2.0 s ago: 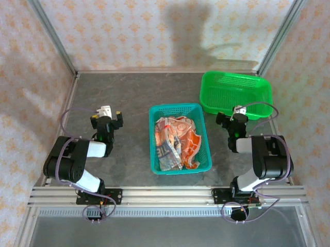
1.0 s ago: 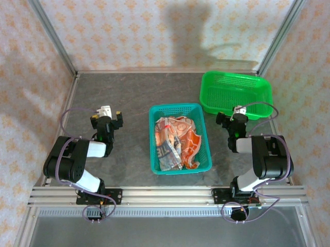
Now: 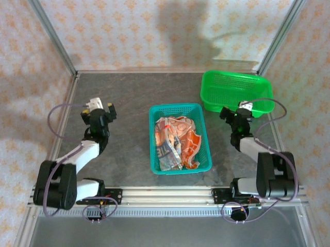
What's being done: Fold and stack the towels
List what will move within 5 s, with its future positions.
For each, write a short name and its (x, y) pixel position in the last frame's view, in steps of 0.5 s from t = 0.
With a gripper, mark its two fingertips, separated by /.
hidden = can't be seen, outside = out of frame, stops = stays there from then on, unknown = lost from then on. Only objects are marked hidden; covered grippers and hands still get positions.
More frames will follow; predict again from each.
teal plastic basket: (179, 138) (179, 138) (179, 138) (179, 138) (179, 138) (179, 138) (172, 136) (138, 125) (112, 121) (111, 121) (104, 121)
striped towel with RABBIT lettering: (168, 145) (168, 145) (168, 145) (168, 145) (168, 145) (167, 145) (160, 143) (127, 131) (103, 127) (102, 127) (95, 127)
orange patterned towel: (185, 141) (185, 141) (185, 141) (185, 141) (185, 141) (185, 141) (178, 139) (144, 129) (120, 125) (119, 125) (111, 125)
robot's left gripper: (88, 110)/(107, 105) (84, 114)/(101, 103) (94, 123)/(111, 112) (127, 126)/(148, 121) (156, 135)/(177, 136) (170, 142)/(185, 143) (169, 145)/(178, 146) (126, 132)/(135, 132) (108, 123)/(119, 122) (124, 133)/(127, 132) (102, 134)/(105, 133)
robot's right gripper: (227, 109)/(245, 114) (243, 101)/(256, 115) (236, 103)/(248, 118) (226, 106)/(239, 120) (226, 108)/(241, 121) (225, 109)/(240, 121) (223, 111)/(238, 123) (219, 110)/(233, 121) (214, 109)/(229, 119) (207, 108)/(222, 117) (204, 108)/(220, 117)

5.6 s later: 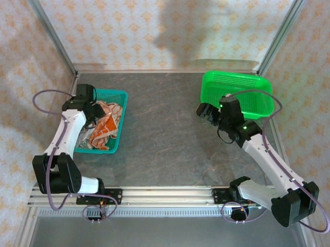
striped towel with RABBIT lettering: (87, 126) (87, 126) (87, 125) (87, 121) (87, 113) (89, 102) (113, 89) (153, 107) (173, 126) stops
robot's left gripper: (90, 120)/(100, 115) (83, 121)/(91, 117) (82, 114)/(88, 111) (85, 113)/(85, 113) (78, 102)/(78, 102) (74, 87)/(74, 87) (91, 68)/(91, 68) (158, 91)/(158, 91) (139, 119)/(151, 113) (139, 123)/(148, 120) (148, 132)/(148, 132)
robot's right gripper: (201, 109)/(217, 117) (189, 112)/(205, 118) (185, 111)/(201, 117) (181, 109)/(197, 114) (178, 109)/(195, 113) (177, 110)/(193, 115) (178, 109)/(194, 114) (197, 107)/(214, 115) (189, 116)/(205, 120) (180, 133)/(184, 134) (178, 135)/(179, 135)

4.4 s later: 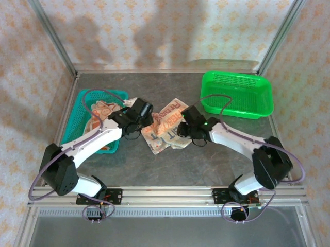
striped towel with RABBIT lettering: (171, 126) (172, 125) (170, 120) (169, 125) (169, 125) (169, 125) (169, 125) (169, 123) (169, 113) (166, 89) (163, 81)
robot's left gripper: (137, 121)/(148, 117) (148, 132)/(148, 132) (161, 143)/(161, 143) (152, 140)/(157, 139) (142, 153)/(148, 151) (142, 157)/(149, 155) (142, 157)/(146, 157) (144, 157)/(144, 157) (149, 125)/(149, 125) (142, 70)/(142, 70) (136, 48)/(136, 48)
robot's right gripper: (180, 131)/(185, 132) (179, 136)/(180, 137) (182, 115)/(182, 115) (183, 123)/(189, 124) (187, 142)/(193, 143) (187, 145)/(193, 146) (186, 148)/(192, 149) (189, 149)/(189, 149) (187, 124)/(187, 124) (193, 71)/(193, 71) (194, 46)/(194, 46)

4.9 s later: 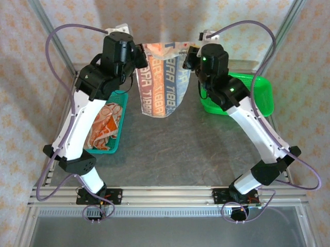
striped towel with RABBIT lettering: (163, 78) (164, 93) (166, 108) (166, 116) (165, 120) (166, 124) (166, 126) stops
robot's left gripper: (138, 50)/(138, 50) (134, 64)/(134, 64) (133, 75)/(133, 75) (145, 77)/(145, 77) (147, 97)/(147, 97) (143, 114)/(143, 114) (148, 128)/(148, 128) (145, 130)/(145, 130) (145, 139)/(145, 139) (145, 143)/(145, 143) (138, 140)/(147, 138)
robot's right gripper: (193, 48)/(193, 48) (200, 57)/(200, 57) (202, 73)/(202, 73) (188, 77)/(188, 77) (186, 98)/(186, 98) (188, 110)/(188, 110) (189, 124)/(189, 124) (189, 127)/(189, 127) (191, 136)/(191, 136) (190, 141)/(190, 141) (189, 138)/(194, 139)

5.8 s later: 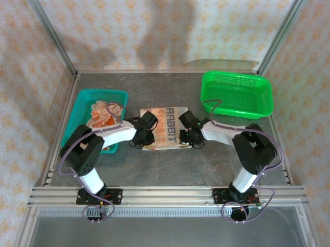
striped towel with RABBIT lettering: (166, 129) (167, 137) (168, 144) (168, 144) (168, 144) (168, 143) (168, 143) (168, 143) (168, 143) (168, 143) (167, 140)
robot's left gripper: (146, 143)/(148, 142) (148, 156)/(150, 156) (152, 134)/(152, 134) (145, 126)/(145, 126) (141, 128)/(141, 128) (145, 123)/(145, 123) (145, 124)/(145, 124) (140, 121)/(146, 120) (141, 123)/(147, 122) (143, 123)/(145, 123) (145, 118)/(145, 118)
robot's right gripper: (184, 141)/(185, 142) (187, 157)/(188, 157) (183, 136)/(183, 136) (186, 126)/(186, 126) (187, 124)/(187, 124) (186, 121)/(186, 121) (187, 122)/(187, 122) (188, 117)/(193, 118) (188, 122)/(193, 122) (189, 122)/(189, 122) (188, 118)/(188, 118)

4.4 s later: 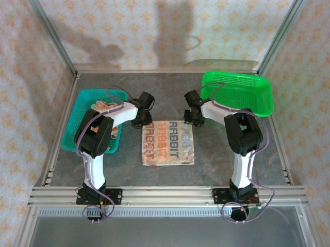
striped towel with RABBIT lettering: (168, 143) (167, 141) (168, 130) (168, 133) (168, 138) (168, 138) (168, 138) (168, 138) (168, 139) (168, 141) (169, 143)
robot's left gripper: (142, 123)/(145, 123) (145, 120)/(145, 120) (144, 110)/(144, 110) (142, 119)/(142, 119) (140, 134)/(149, 134) (138, 133)/(146, 132) (139, 144)/(145, 143) (140, 144)/(146, 143) (144, 142)/(144, 142) stops
robot's right gripper: (189, 122)/(191, 122) (188, 119)/(188, 119) (189, 106)/(189, 106) (191, 116)/(191, 116) (189, 128)/(196, 129) (191, 130)/(197, 131) (191, 138)/(196, 139) (191, 139)/(195, 140) stops

